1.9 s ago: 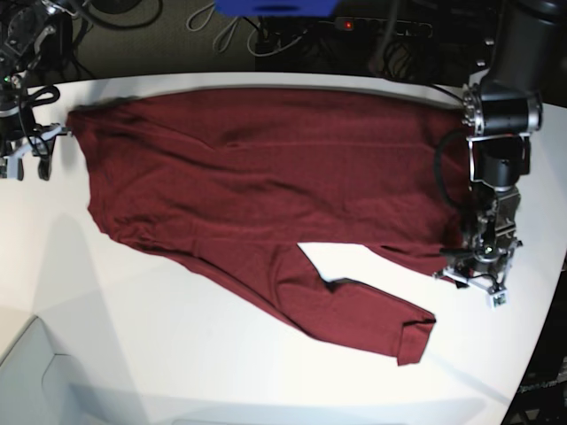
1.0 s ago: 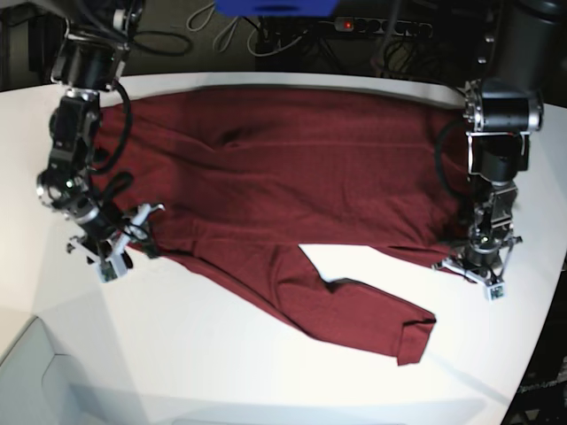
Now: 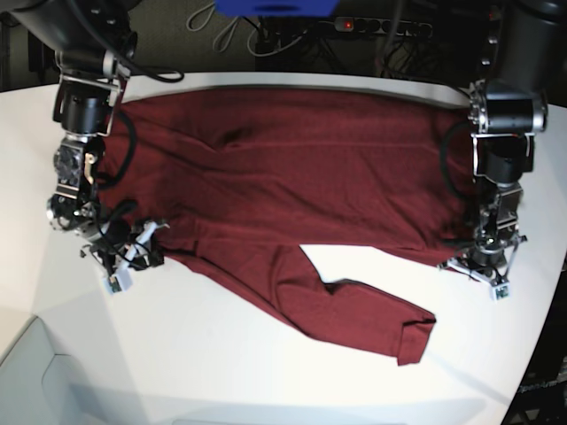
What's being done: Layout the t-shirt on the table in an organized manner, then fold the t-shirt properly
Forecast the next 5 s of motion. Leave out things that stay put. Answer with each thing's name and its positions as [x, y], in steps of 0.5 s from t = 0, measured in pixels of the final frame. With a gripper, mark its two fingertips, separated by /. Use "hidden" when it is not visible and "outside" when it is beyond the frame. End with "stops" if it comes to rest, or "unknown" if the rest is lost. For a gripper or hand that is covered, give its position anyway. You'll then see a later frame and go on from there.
dark red long-sleeved t-shirt: [279, 193] [279, 193] [281, 194] [287, 197] [289, 203] [291, 206] [289, 205] [287, 199] [288, 190] [288, 184] [287, 180]
robot's left gripper: [475, 275]/[473, 276] [475, 275]/[473, 276] [475, 275]/[473, 276] [493, 280]/[492, 281] [495, 294]/[493, 295] [488, 293]/[486, 294] [485, 287]/[483, 288] [486, 282]/[484, 283] [504, 280]/[502, 281] [514, 257]/[513, 258] [510, 219]/[509, 220]
robot's right gripper: [160, 264]/[146, 268] [158, 256]/[145, 259] [151, 252]/[145, 253] [137, 258]/[136, 258] [109, 275]/[108, 275] [117, 279]/[116, 279] [107, 263]/[106, 263] [100, 252]/[99, 252] [99, 228]/[97, 228] [90, 201]/[88, 202] [100, 176]/[98, 176]

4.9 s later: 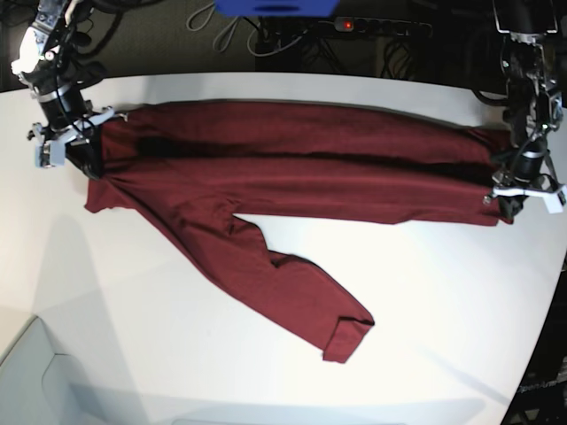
dark red long-sleeved t-shirt: [287, 181] [286, 179] [285, 177] [285, 177] [285, 177] [285, 177] [285, 177] [285, 177] [285, 177] [286, 174] [291, 166]
robot's left gripper: [508, 220]/[506, 221] [520, 209]/[519, 210] [515, 188]/[514, 189] [509, 177]/[501, 184] [511, 176]/[496, 190] [509, 177]/[494, 191] [507, 183]/[492, 196] stops
robot's right gripper: [99, 179]/[97, 179] [101, 170]/[99, 171] [105, 154]/[104, 155] [117, 146]/[105, 148] [96, 198]/[81, 200] [195, 265]/[169, 272] [230, 278]/[205, 282] [227, 279]/[203, 280] [232, 269]/[231, 269] [229, 276]/[228, 277] [312, 209]/[311, 210]

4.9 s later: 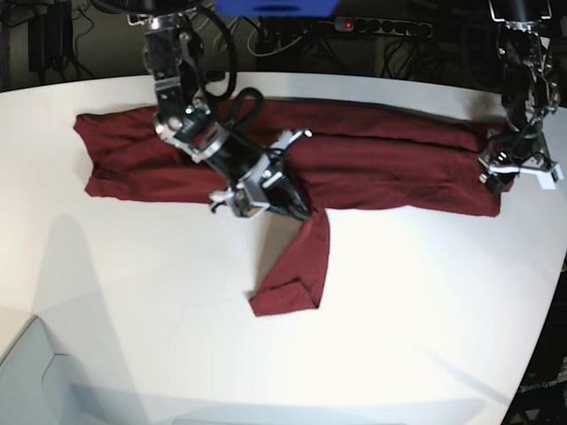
robot's left gripper: [506, 182]/[491, 195] [507, 183]/[491, 197] [507, 189]/[491, 203] [508, 196]/[492, 209] [517, 195]/[486, 221] [411, 259]/[366, 269] [287, 260]/[235, 257] [282, 264]/[231, 260] [274, 272]/[240, 260] [266, 264]/[231, 243] [267, 253]/[239, 235]
robot's right gripper: [300, 223]/[299, 224] [340, 159]/[339, 160] [349, 139]/[347, 141] [350, 115]/[334, 129] [340, 110]/[324, 125] [295, 134]/[276, 150] [257, 138]/[237, 151] [257, 140]/[237, 153] [257, 145]/[237, 159] stops

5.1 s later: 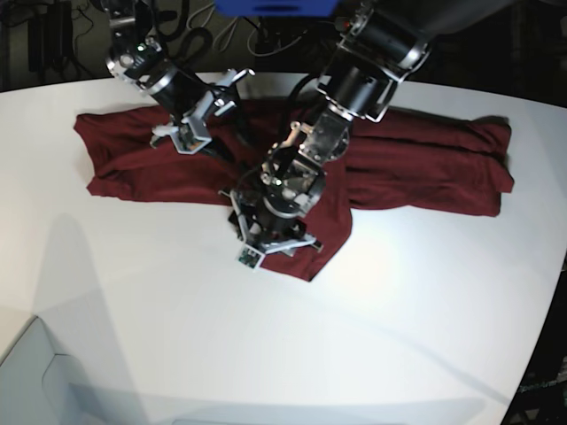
robot's left gripper: [264, 250]/[244, 237] [263, 247]/[263, 247] [277, 292]/[276, 292] [352, 260]/[351, 260] [457, 223]/[456, 222] [493, 202]/[493, 201] [502, 159]/[501, 159] [527, 183]/[527, 183] [520, 169]/[519, 169] [537, 182]/[506, 176] [532, 178]/[503, 179]

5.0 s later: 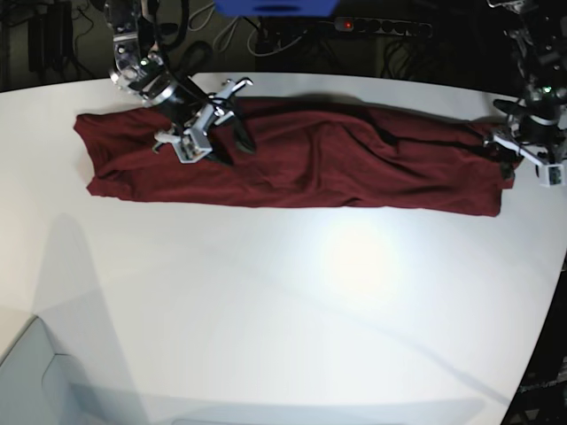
dark red long-sleeved t-shirt: [293, 157] [293, 157] [293, 157] [293, 157] [294, 157] [297, 157] [316, 157] [310, 158] [279, 156] [268, 156] [267, 156]
robot's left gripper: [532, 178]/[503, 179] [522, 173]/[495, 176] [524, 166]/[485, 173] [501, 176]/[461, 180] [492, 180]/[476, 183] [494, 180]/[489, 181] [523, 190]/[518, 191] [487, 199]/[481, 199] [370, 186]/[363, 183] [316, 187]/[310, 183] [307, 169]/[301, 166]

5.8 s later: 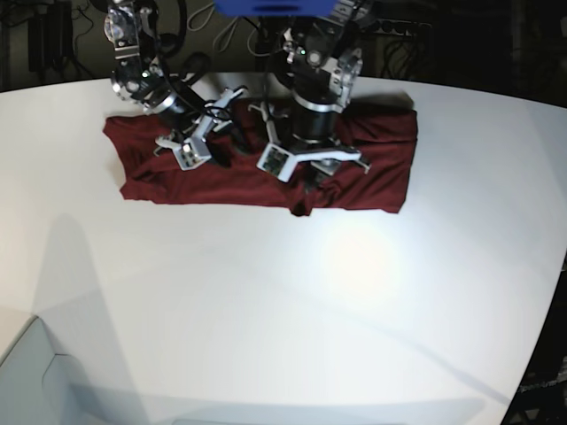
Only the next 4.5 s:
robot's left gripper: [300, 186]/[279, 173] [351, 207]/[329, 200] [315, 154]/[315, 154] [278, 174]/[278, 174] [355, 185]/[355, 185] [421, 187]/[421, 187] [433, 173]/[433, 173] [456, 168]/[456, 168] [502, 174]/[502, 174] [498, 171]/[498, 171]
robot's right gripper: [249, 154]/[231, 165] [249, 157]/[231, 169] [249, 158]/[231, 169] [228, 176]/[209, 185] [187, 186]/[166, 193] [132, 186]/[105, 186] [155, 162]/[116, 165] [157, 160]/[118, 163] [159, 162]/[121, 164] [143, 161]/[141, 161]

